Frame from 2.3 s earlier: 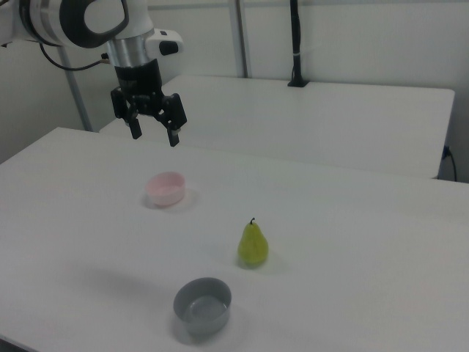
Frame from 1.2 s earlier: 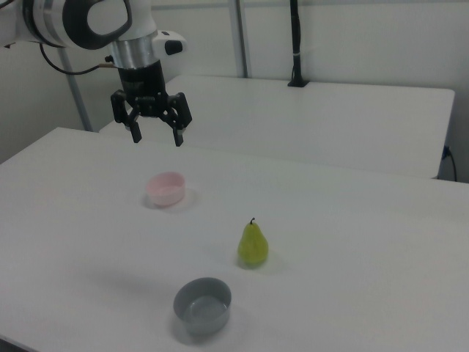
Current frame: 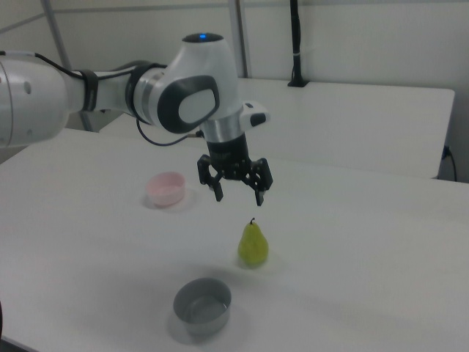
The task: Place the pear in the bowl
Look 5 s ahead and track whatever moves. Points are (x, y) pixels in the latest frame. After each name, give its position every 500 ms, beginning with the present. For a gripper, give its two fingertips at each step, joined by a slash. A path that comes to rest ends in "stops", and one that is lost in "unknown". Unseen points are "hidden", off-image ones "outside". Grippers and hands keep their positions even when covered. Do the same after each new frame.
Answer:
green pear: (253, 245) (253, 245) (252, 244) (242, 224) (226, 195) (201, 171) (175, 146) (172, 147) (169, 152) (167, 162) (166, 170)
gripper: (259, 203)/(222, 199) (265, 233)/(229, 228) (263, 246)/(241, 243) (263, 241)/(240, 237) (237, 199)/(214, 195) (214, 166)/(189, 162) (188, 148)/(164, 145) (178, 140)/(158, 136) (180, 155)/(162, 151) (174, 165)/(156, 163) (171, 173)/(153, 171)

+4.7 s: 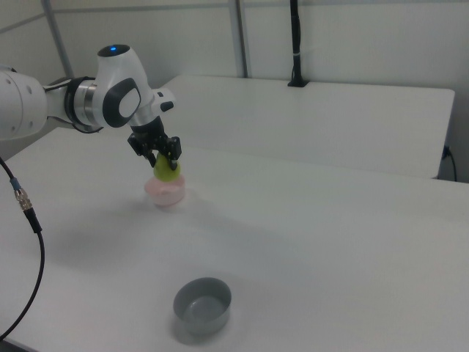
green pear: (166, 166) (165, 172) (164, 178) stops
gripper: (174, 168)/(156, 166) (171, 173)/(153, 171) (170, 180)/(153, 178) (171, 182)/(153, 180) (174, 177)/(147, 174) (175, 163)/(147, 159) (175, 149)/(147, 144) (162, 142)/(132, 134) (158, 137)/(127, 127) (176, 136)/(143, 127) (179, 135)/(145, 127)

